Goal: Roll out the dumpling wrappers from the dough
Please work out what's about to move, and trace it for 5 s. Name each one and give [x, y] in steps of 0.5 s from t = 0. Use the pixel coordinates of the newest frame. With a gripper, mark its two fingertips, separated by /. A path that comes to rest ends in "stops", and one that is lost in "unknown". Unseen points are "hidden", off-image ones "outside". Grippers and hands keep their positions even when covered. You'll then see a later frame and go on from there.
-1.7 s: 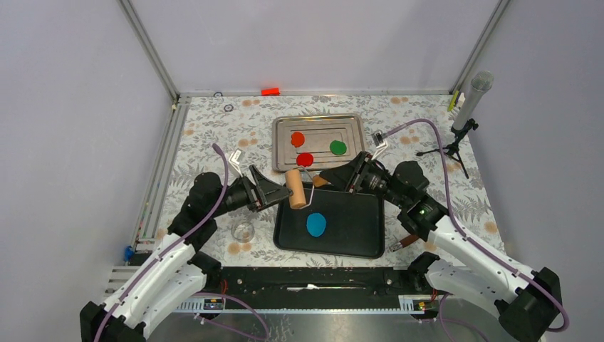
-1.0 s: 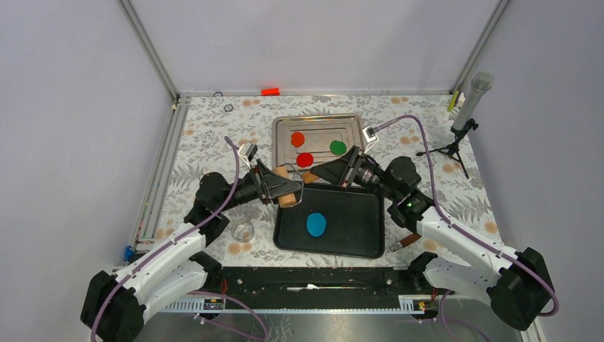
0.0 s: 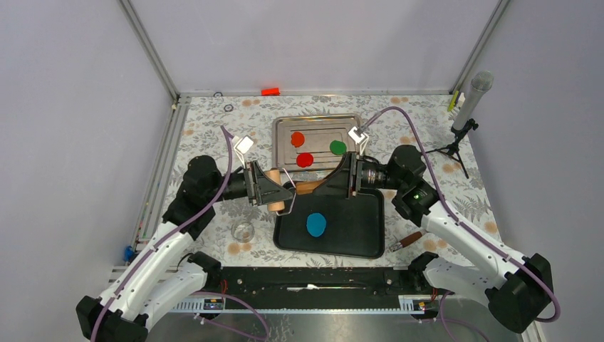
wooden dough roller: [288, 190] [288, 191] [287, 192] [287, 193] [288, 193] [304, 205] [320, 219] [327, 221] [332, 221] stops
robot's left gripper: [291, 192]/[293, 193] [290, 196]/[292, 196] [289, 195]/[291, 197] [289, 196]/[291, 198] [289, 196]/[291, 198] [271, 188]/[286, 187] [264, 220]/[283, 213] [267, 221]/[285, 216] [275, 218]/[281, 216] [279, 217]/[280, 217] [281, 217]/[282, 216]
robot's right gripper: [313, 191]/[313, 187] [312, 193]/[312, 191] [312, 195]/[312, 193] [311, 194]/[311, 193] [310, 192]/[311, 191] [317, 193]/[321, 194] [330, 214]/[337, 218] [334, 214]/[341, 218] [340, 215]/[346, 220] stops

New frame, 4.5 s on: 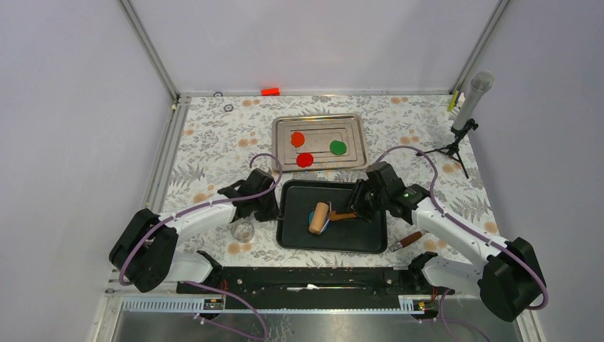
robot's right gripper: [339, 212]/[345, 217] [339, 212]/[345, 216] [346, 212]/[353, 216] [339, 209]/[346, 213] [347, 216]/[354, 219] [336, 212]/[343, 215] [334, 215]/[341, 218] [343, 221]/[350, 224] [328, 215]/[335, 218] [334, 219]/[341, 222] [346, 222]/[354, 225]

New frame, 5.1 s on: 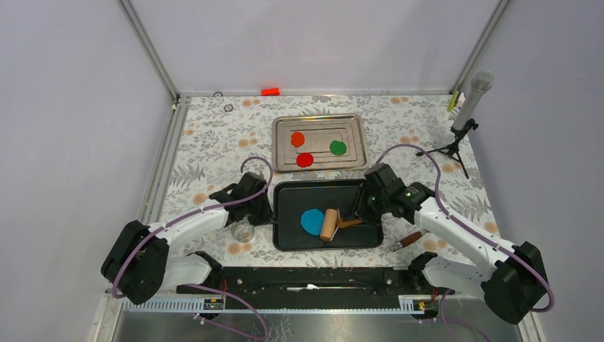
wooden dough roller: [339, 224] [333, 218] [344, 218] [334, 214] [327, 214] [328, 217] [334, 221] [339, 222] [344, 223] [334, 210] [329, 206]
robot's right gripper: [346, 221]/[354, 224] [338, 213]/[345, 217] [346, 212]/[354, 216] [336, 207]/[343, 211] [336, 214]/[343, 219] [329, 213]/[335, 218] [333, 218]/[338, 224] [343, 224]/[348, 231] [347, 219]/[353, 225] [333, 204]/[340, 209] [334, 202]/[342, 201]

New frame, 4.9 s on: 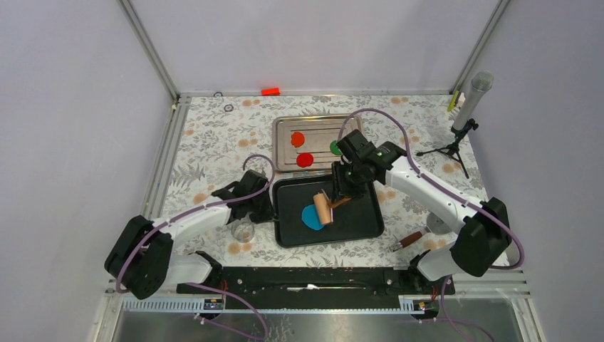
wooden dough roller: [330, 206] [323, 205] [324, 207] [322, 208] [321, 209] [319, 211] [319, 214] [318, 217] [308, 228] [301, 234] [300, 232]
robot's right gripper: [333, 201]/[341, 201] [324, 202]/[332, 198] [325, 205]/[332, 200] [320, 206]/[326, 200] [317, 207]/[323, 201] [314, 210]/[321, 204] [311, 214]/[318, 207] [310, 216]/[316, 209] [301, 226]/[308, 220] stops

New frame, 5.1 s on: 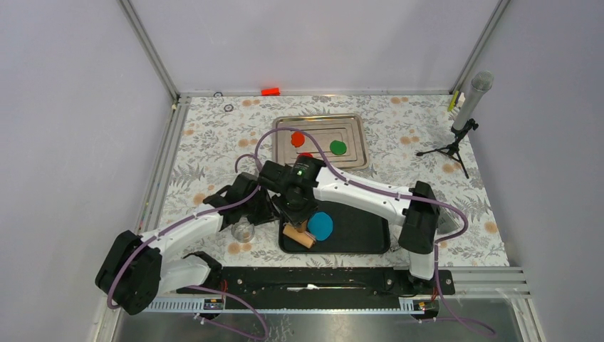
wooden dough roller: [300, 231] [304, 232] [309, 222] [318, 217] [320, 216] [322, 214] [323, 211] [325, 208] [327, 207] [331, 206] [335, 205]
robot's left gripper: [273, 219]/[280, 216] [276, 219]/[282, 217] [276, 220]/[288, 216] [278, 227]/[287, 224] [284, 226]/[284, 225] stops
robot's right gripper: [298, 227]/[305, 221] [302, 228]/[309, 222] [309, 214]/[317, 208] [317, 211]/[324, 206] [318, 211]/[325, 206] [321, 207]/[328, 202] [321, 201]/[329, 197] [323, 197]/[331, 192] [326, 195]/[334, 191] [328, 192]/[336, 189] [331, 192]/[340, 189]

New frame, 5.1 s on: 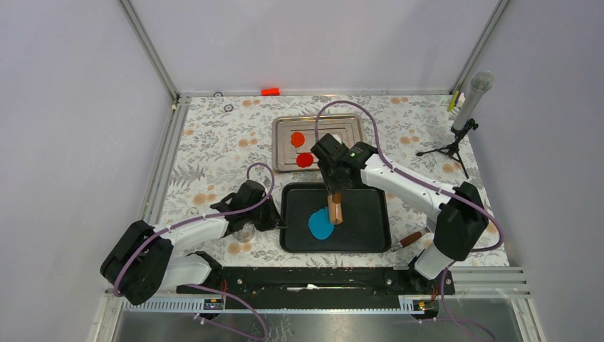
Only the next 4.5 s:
wooden dough roller: [336, 205] [338, 211] [340, 217] [341, 221] [341, 219] [341, 218] [340, 217] [336, 212] [329, 207] [330, 207]
robot's right gripper: [335, 191]/[343, 188] [362, 197]/[371, 193] [344, 200]/[352, 199] [347, 207]/[354, 210] [349, 207]/[355, 210] [349, 193]/[356, 196] [348, 208]/[355, 212] [344, 204]/[351, 208] [337, 199]/[344, 202] [335, 198]/[342, 201]

